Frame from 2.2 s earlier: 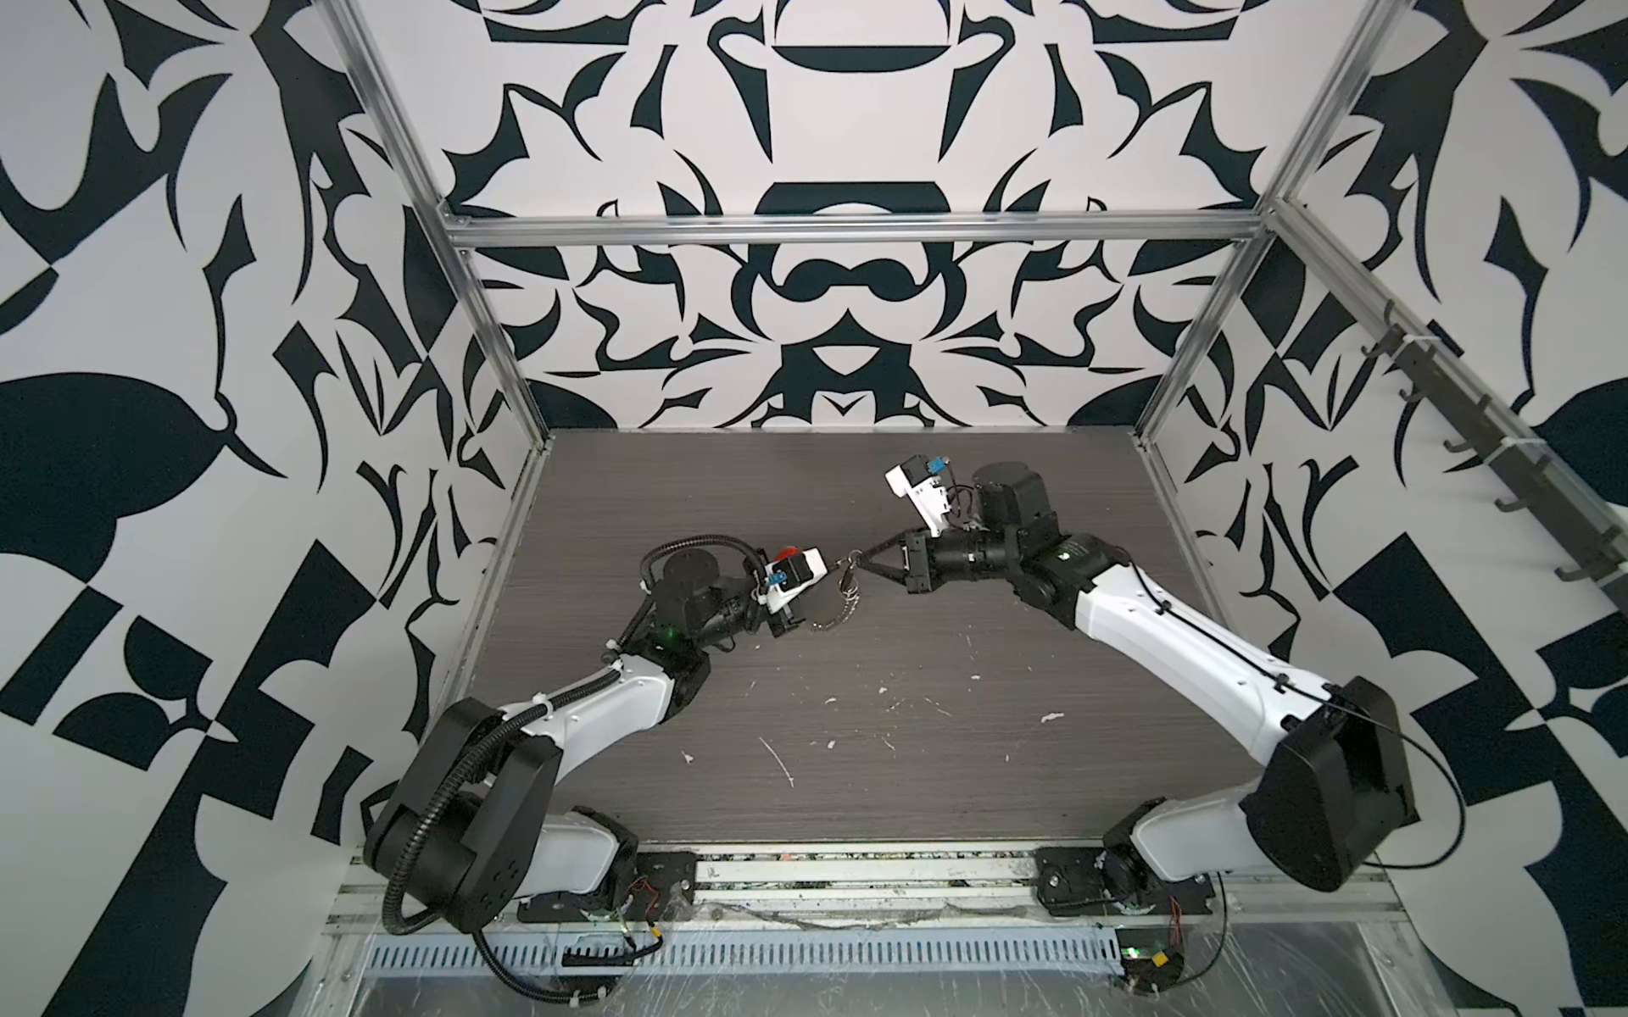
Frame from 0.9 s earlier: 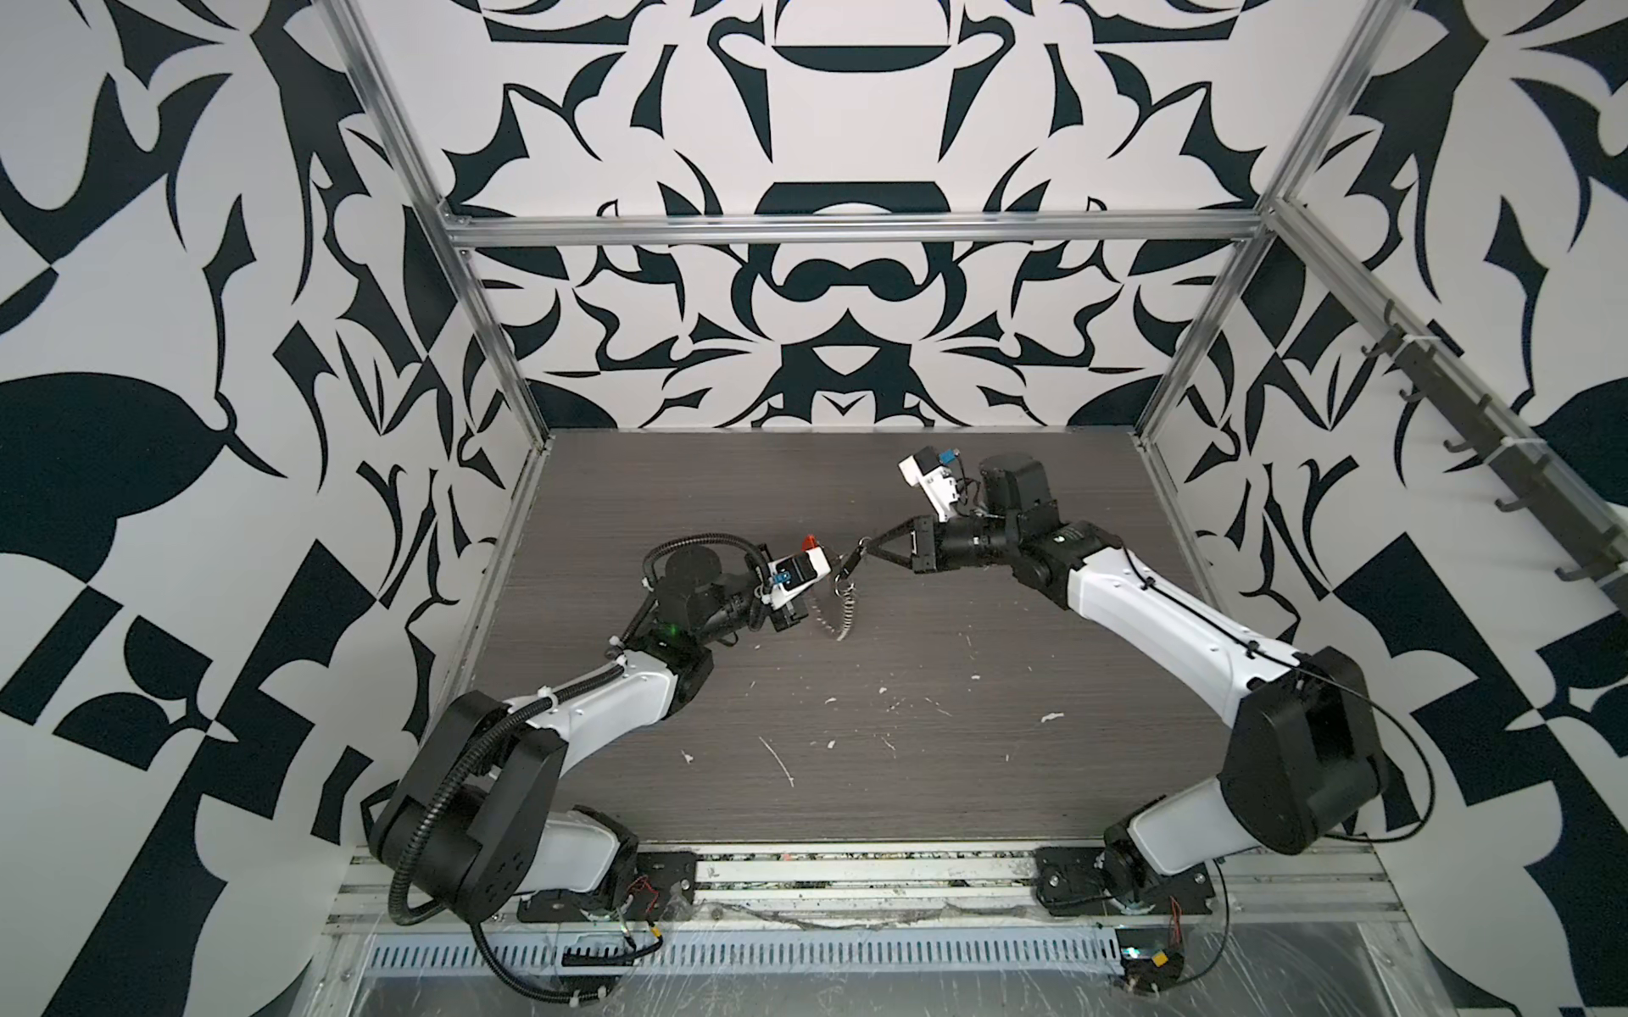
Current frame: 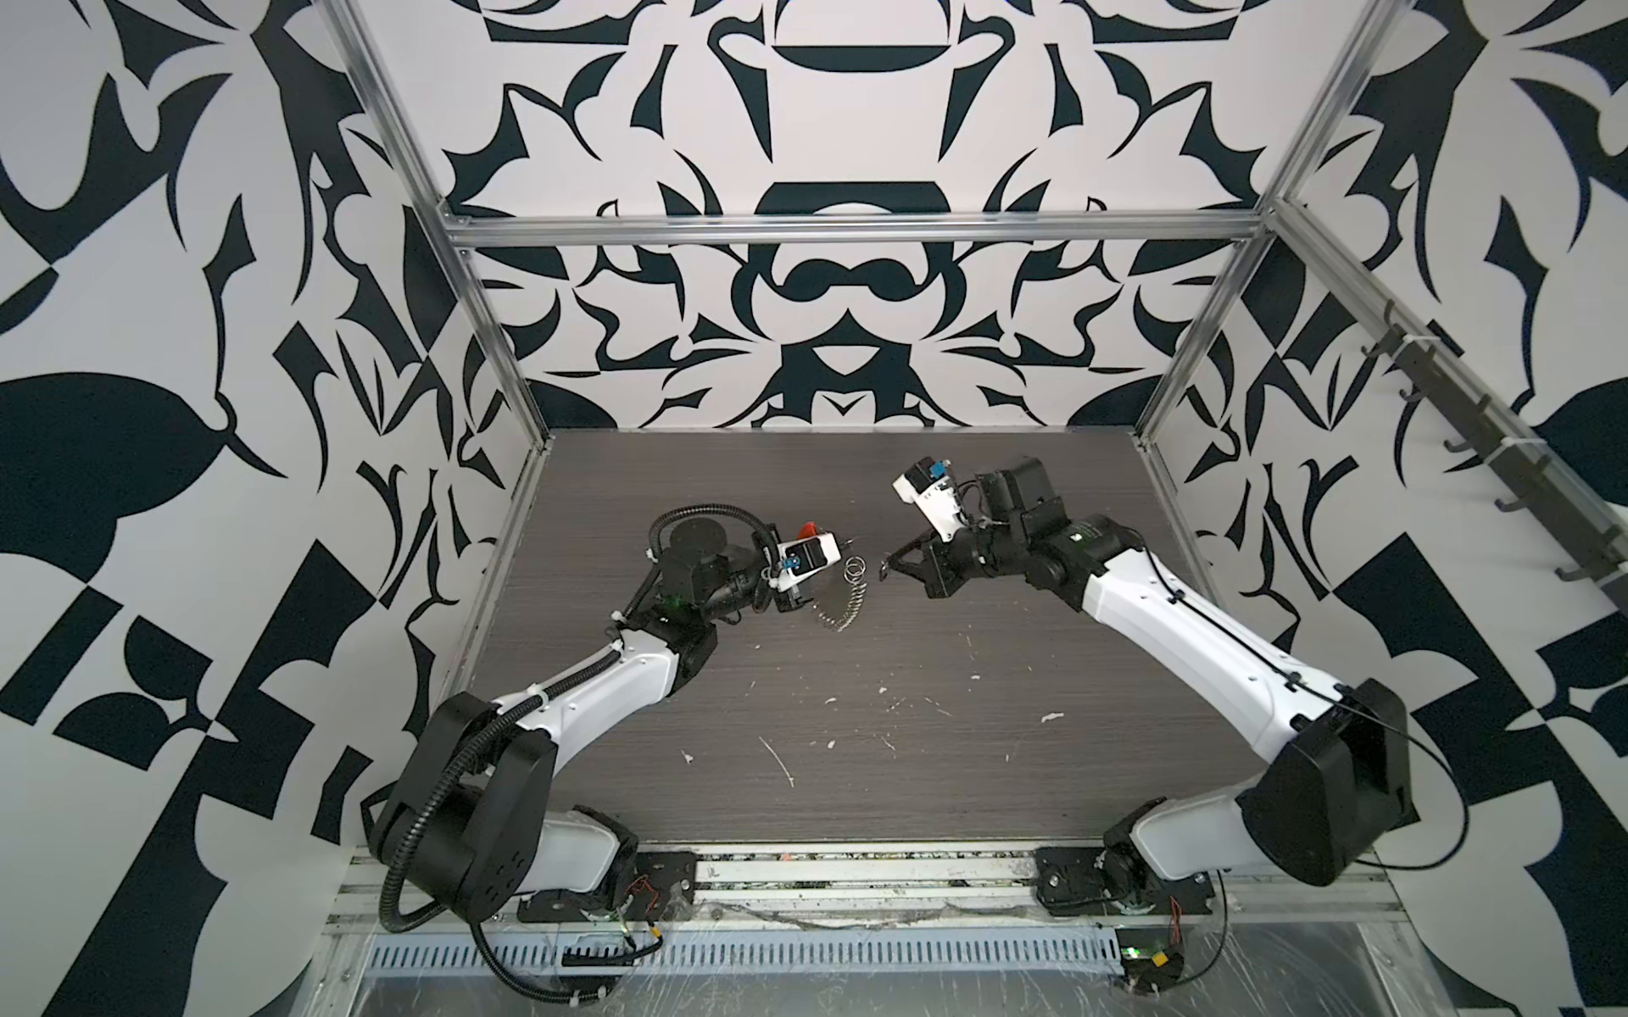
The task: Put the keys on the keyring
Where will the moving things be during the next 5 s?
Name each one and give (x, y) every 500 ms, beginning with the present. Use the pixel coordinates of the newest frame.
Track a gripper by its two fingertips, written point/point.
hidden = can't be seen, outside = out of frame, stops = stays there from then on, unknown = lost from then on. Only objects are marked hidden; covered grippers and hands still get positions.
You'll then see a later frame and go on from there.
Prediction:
red-tagged key: (809, 534) (842, 534) (830, 529) (824, 542) (827, 556) (822, 531) stops
black-tagged key: (883, 567) (860, 554) stops
robot's right gripper: (890, 562)/(890, 562) (865, 550)/(865, 550) stops

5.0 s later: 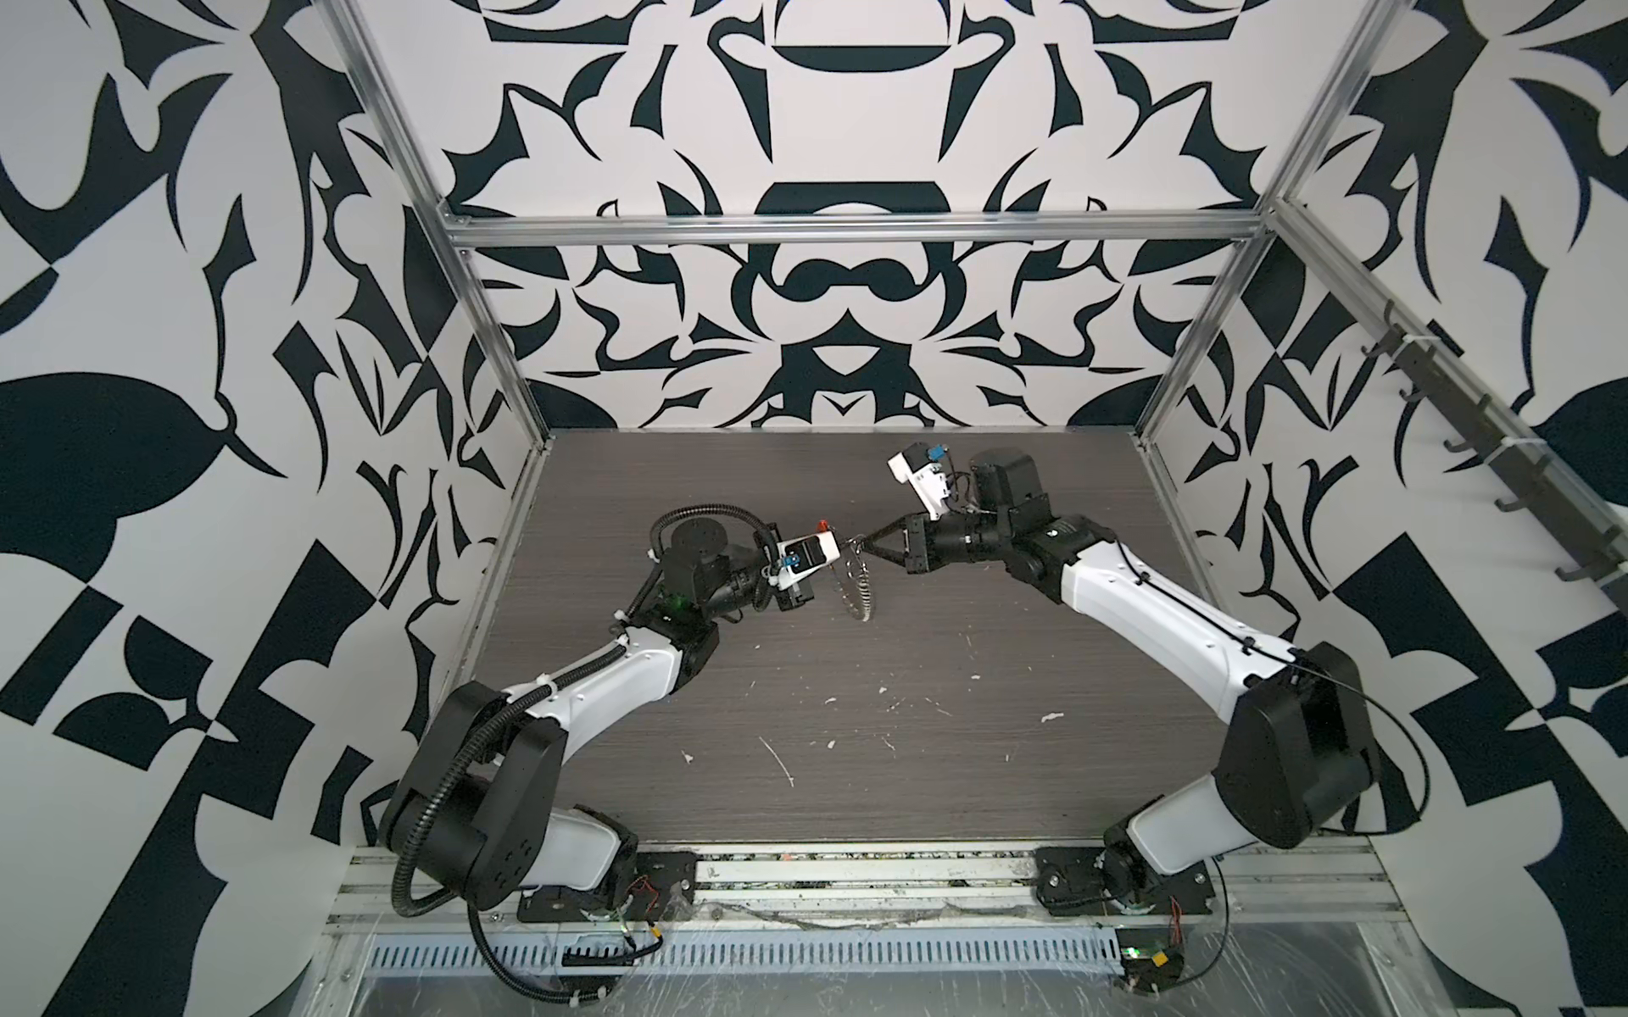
large metal keyring with coiled edge: (855, 580) (855, 582) (850, 585) (857, 582) (855, 582) (859, 580) (852, 578) (850, 566) (852, 557) (855, 549) (843, 524)
red-tagged key: (824, 526) (829, 557) (824, 564) (838, 560) (843, 557) (847, 555) (839, 526) (844, 503) (844, 494) (839, 488) (837, 468)
black-tagged key: (857, 549) (864, 535) (863, 539) (867, 541) (862, 542) (862, 546) (860, 539) (862, 527) (861, 518) (860, 511) (861, 495)
robot's left gripper: (849, 543)/(849, 543) (855, 537)/(855, 537) (856, 539)/(856, 539) (856, 540)/(856, 540) (854, 539)/(854, 539) (855, 535)/(855, 535) (854, 533)/(854, 533) (858, 517)/(858, 517) (859, 502)/(859, 502) stops
robot's right gripper: (863, 545)/(863, 545) (875, 526)/(875, 526) (870, 531)/(870, 531) (867, 531)/(867, 531) (867, 533)/(867, 533) (869, 544)/(869, 544) (870, 540)/(870, 540) (867, 525)/(867, 525) (865, 521)/(872, 523) (894, 502)/(905, 502) (868, 485)/(875, 488)

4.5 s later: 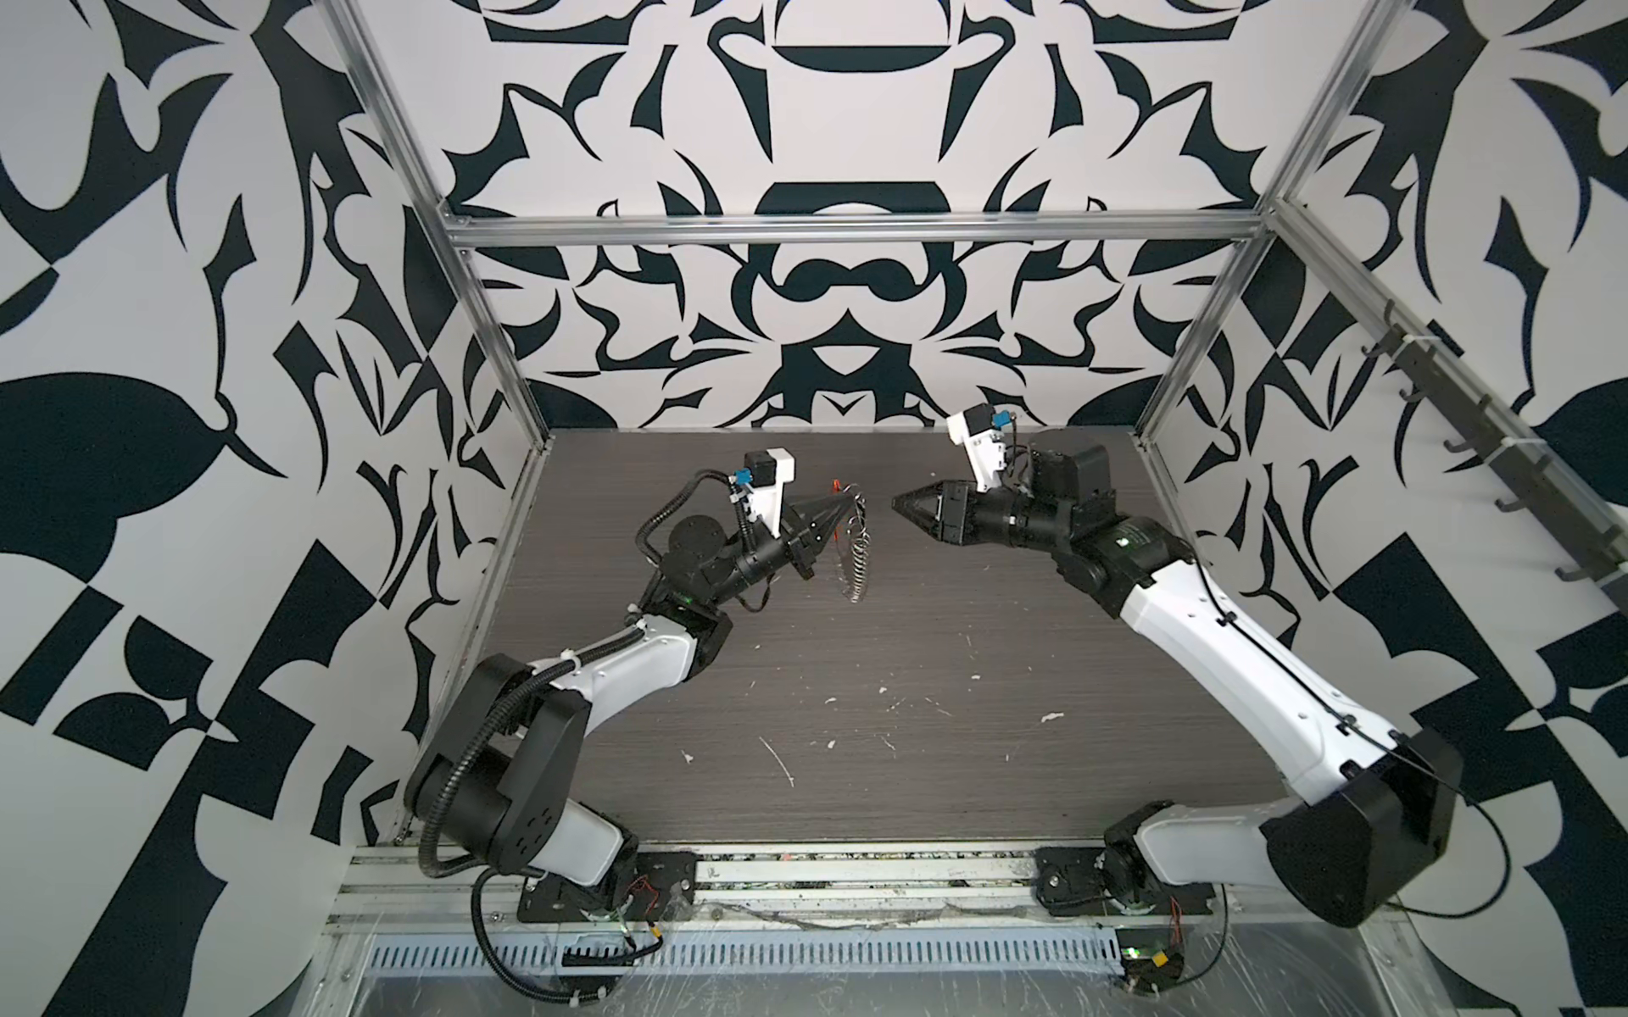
large metal keyring with coiled edge: (855, 549) (843, 524) (832, 498) (840, 499) (851, 502) (876, 504) (870, 504) (870, 492) (841, 500) (828, 495) (821, 485)
red-tagged key: (839, 488) (837, 468) (834, 447) (839, 446) (838, 459) (880, 479) (877, 474) (851, 461) (841, 472) (843, 456) (847, 435)
black-tagged key: (860, 511) (861, 495) (862, 478) (863, 473) (864, 472) (870, 470) (865, 470) (862, 468) (858, 466) (851, 464) (842, 459)
robot's left gripper: (852, 497)/(852, 497) (850, 495)/(850, 495) (864, 459)/(864, 459) (853, 450)/(853, 450) (851, 452)/(851, 452) (856, 450)/(856, 450) (853, 448)/(853, 448) (850, 441)/(850, 441) stops
robot's right gripper: (894, 502)/(905, 502) (868, 485)/(875, 488) (836, 485)/(843, 488) (894, 472)/(901, 475) (883, 451)/(889, 454) (875, 443)/(879, 445) (861, 446)/(863, 447) (859, 448)/(861, 449) (861, 450)/(861, 450) (864, 452)/(864, 452) (846, 448)/(846, 449)

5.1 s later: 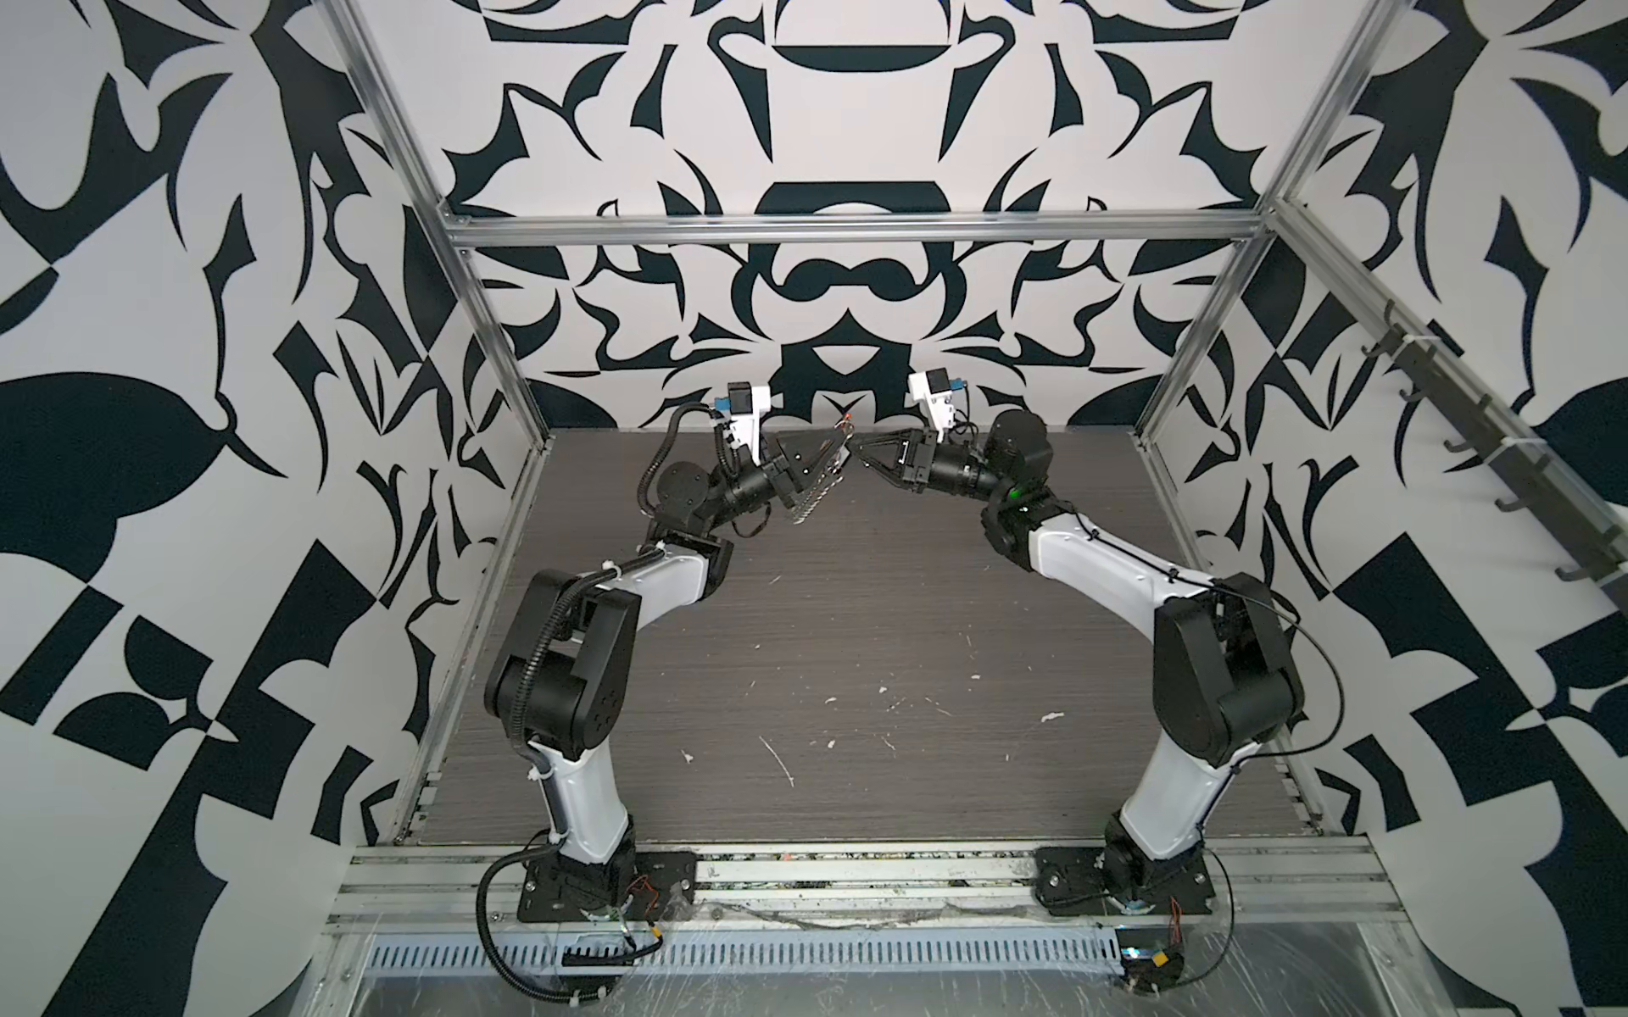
large metal keyring with coiled edge: (819, 483) (837, 490) (851, 496) (847, 499) (846, 505) (847, 498) (839, 504) (835, 526) (827, 558) stops
red-tagged key: (847, 432) (853, 452) (855, 469) (849, 473) (848, 478) (846, 471) (852, 473) (866, 505) (871, 549) (841, 529) (857, 536)
black-tagged key: (839, 458) (852, 463) (862, 467) (862, 466) (860, 468) (858, 466) (849, 475) (847, 498) (847, 526) stops
robot's left gripper: (845, 434)/(845, 434) (851, 442)/(851, 442) (852, 445)/(852, 445) (850, 445)/(850, 445) (849, 444)/(849, 444) (848, 443)/(848, 443) (846, 441)/(846, 442) (800, 466)/(804, 472) (827, 504)/(829, 514) (830, 513)/(831, 523) (816, 497)/(819, 514)
robot's right gripper: (846, 448)/(846, 449) (892, 454)/(898, 454) (870, 446)/(877, 446) (866, 422)/(872, 420) (854, 437)/(857, 437) (853, 444)/(855, 444) (849, 442)/(849, 442) (863, 482)/(863, 482) (844, 509)/(844, 509) stops

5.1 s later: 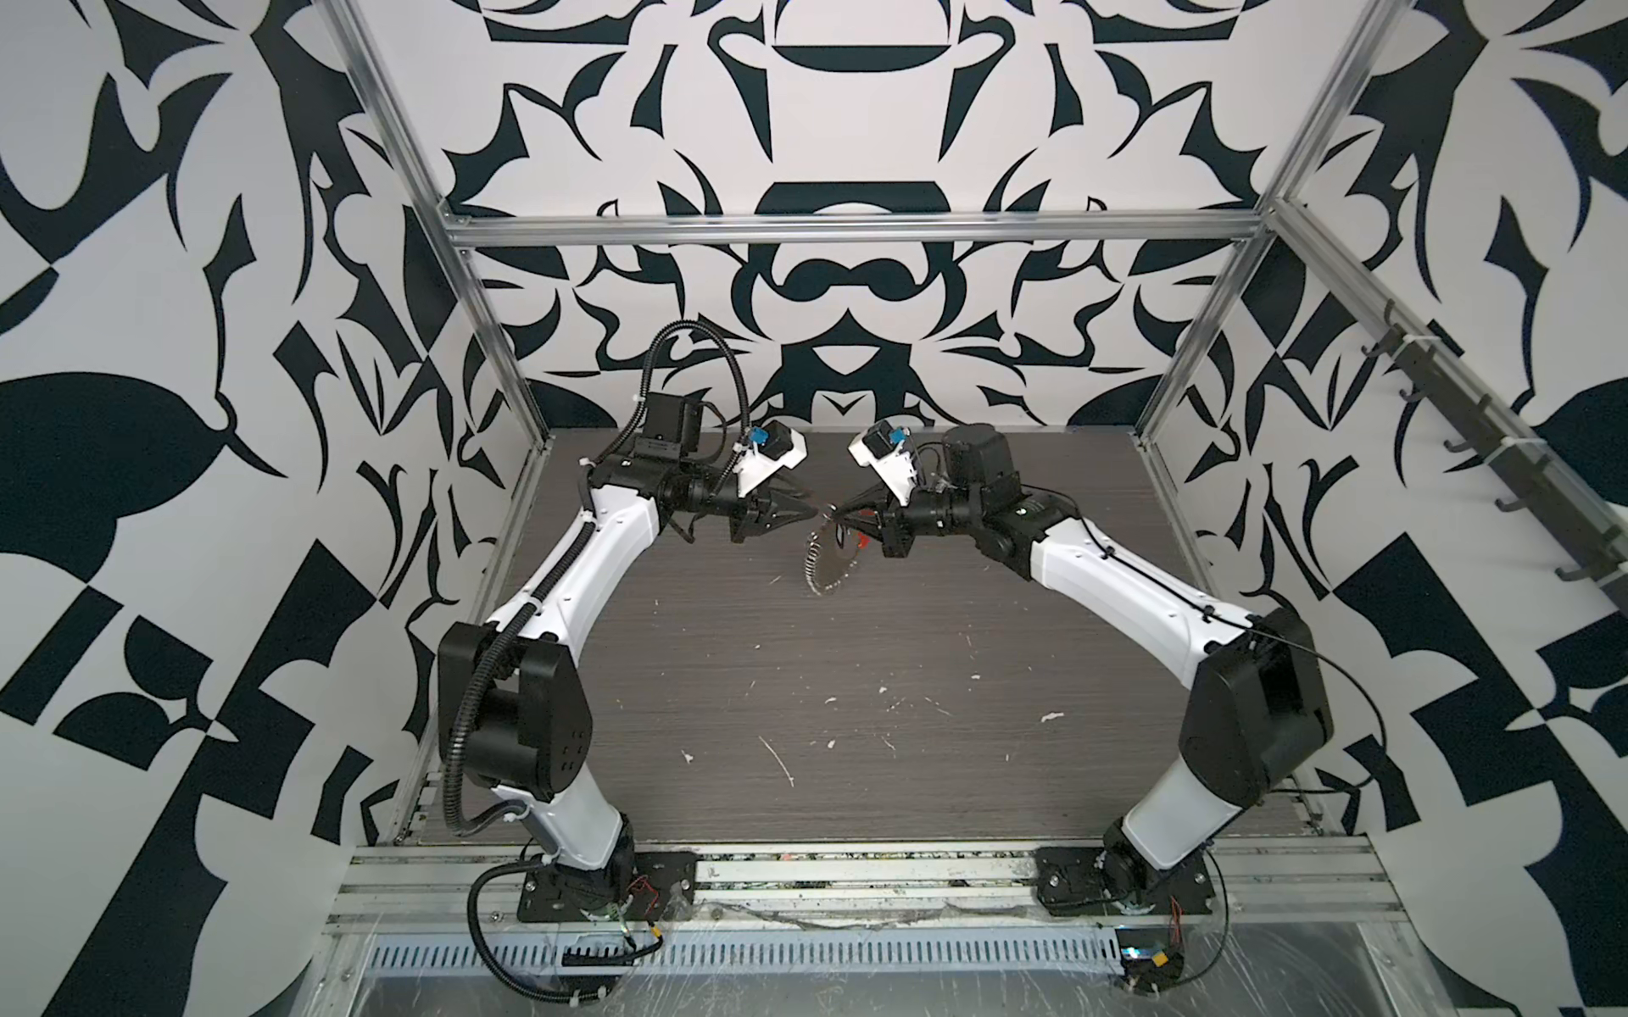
red-tagged key: (862, 539) (839, 554) (814, 533) (850, 519) (835, 514) (834, 515) (860, 508) (843, 506) (841, 512) (839, 506) (841, 497)
black-tagged key: (839, 531) (834, 534) (834, 525) (836, 530) (847, 513) (848, 508) (845, 507) (847, 506) (845, 500) stops
robot's left gripper: (815, 495)/(817, 512) (823, 502)/(825, 517) (826, 500)/(826, 504) (830, 506)/(830, 506) (837, 493)/(837, 493) (840, 486)/(840, 486) (840, 486)/(840, 486) (840, 487)/(840, 487) (840, 471)/(840, 471) stops
robot's right gripper: (834, 515)/(834, 515) (829, 518)/(829, 518) (828, 508)/(828, 508) (829, 506)/(833, 500) (864, 480)/(873, 474) (855, 476)/(859, 472) (850, 481)/(851, 480) (851, 485)/(851, 485) (850, 481)/(850, 481) (834, 473)/(834, 473) (880, 478)/(888, 476)

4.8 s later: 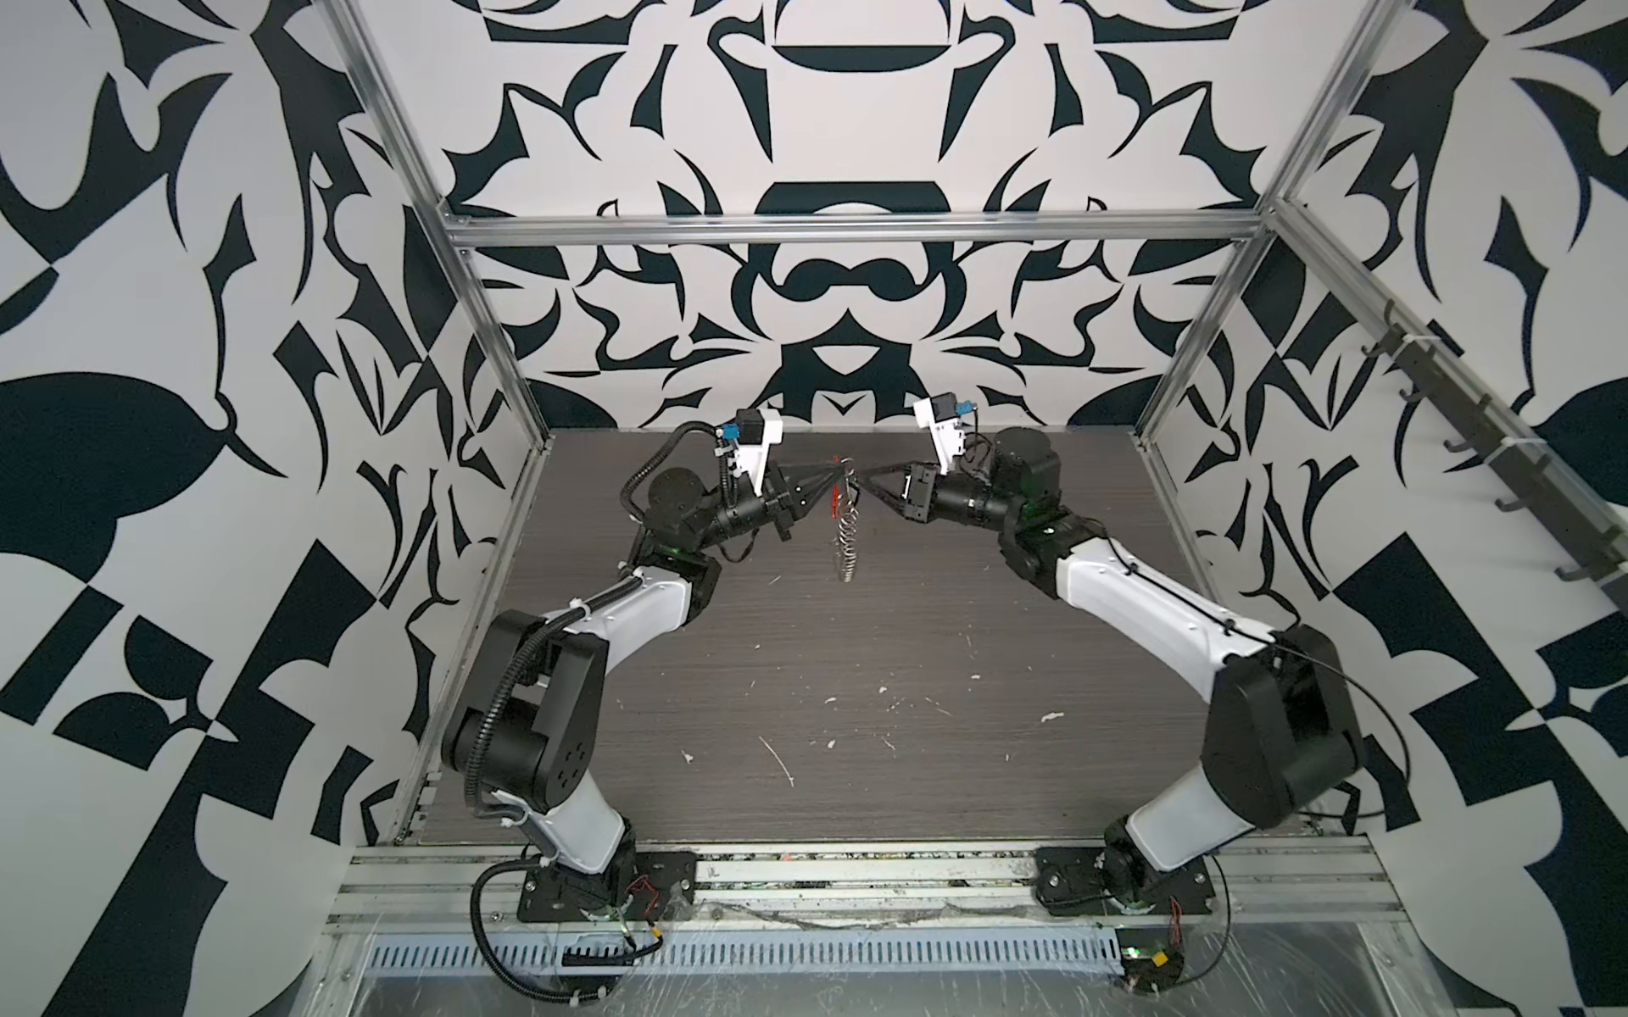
red-tagged key: (837, 501) (848, 491) (850, 491) (853, 485) (852, 478) (848, 488) (844, 490) (839, 486) (839, 491) (847, 468) (872, 525)
robot's left gripper: (842, 466)/(842, 466) (845, 468)/(845, 468) (847, 470)/(847, 470) (848, 469)/(848, 469) (843, 466)/(843, 466) (842, 467)/(842, 467) (841, 465)/(841, 465) (838, 462)/(838, 462) (840, 463)/(840, 463) (835, 468)/(840, 476) (826, 489)/(828, 496)

